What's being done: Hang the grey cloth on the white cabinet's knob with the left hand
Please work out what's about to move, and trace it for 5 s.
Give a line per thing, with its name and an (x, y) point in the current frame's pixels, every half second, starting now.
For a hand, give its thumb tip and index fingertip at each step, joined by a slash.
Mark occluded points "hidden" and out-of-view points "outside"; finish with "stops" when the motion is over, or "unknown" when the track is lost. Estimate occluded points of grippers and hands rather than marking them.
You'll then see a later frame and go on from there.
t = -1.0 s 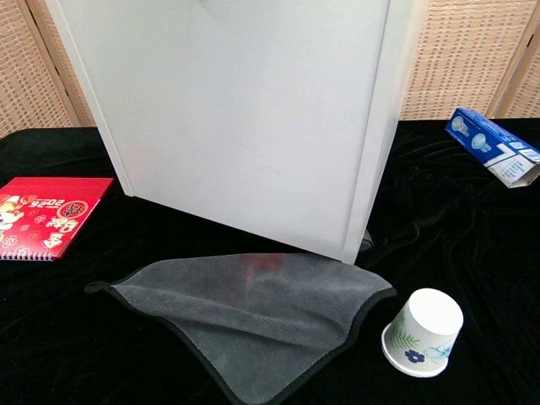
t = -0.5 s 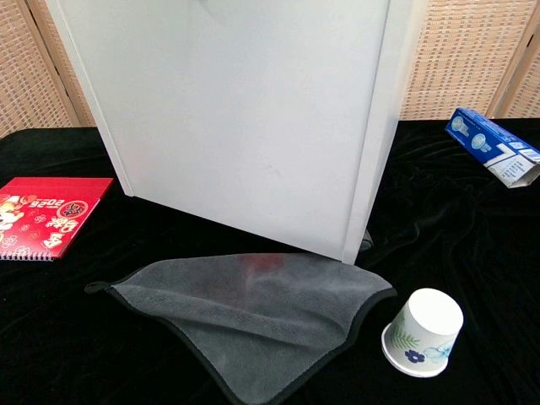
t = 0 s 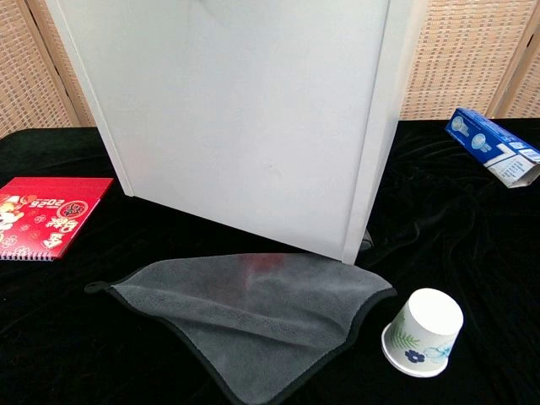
grey cloth with black trim: (253, 314) (253, 314) (253, 314) (253, 314) (264, 311) (213, 271) (159, 256) (179, 231) (218, 204) (254, 194) (256, 188)
left five-fingered robot hand: outside (8, 219)/(57, 203) (120, 301)/(161, 261) (140, 317)/(174, 279) (155, 267)/(172, 250) (130, 172)/(142, 161) (96, 124)/(109, 115) (118, 76)/(132, 69) (165, 35)/(179, 28) (209, 13)/(223, 7) (219, 7)/(232, 2)

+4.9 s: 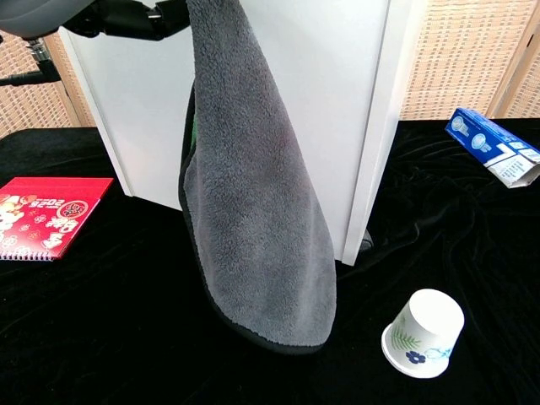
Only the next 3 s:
grey cloth with black trim: (255, 187) (259, 189) (259, 192) (252, 200) (216, 225) (224, 213) (224, 213)
left five-fingered robot hand: (217, 5)/(229, 0) (228, 15)/(241, 8) (235, 25)/(249, 18) (231, 47)/(244, 40) (182, 92)/(213, 65) (67, 128)/(127, 0) outside

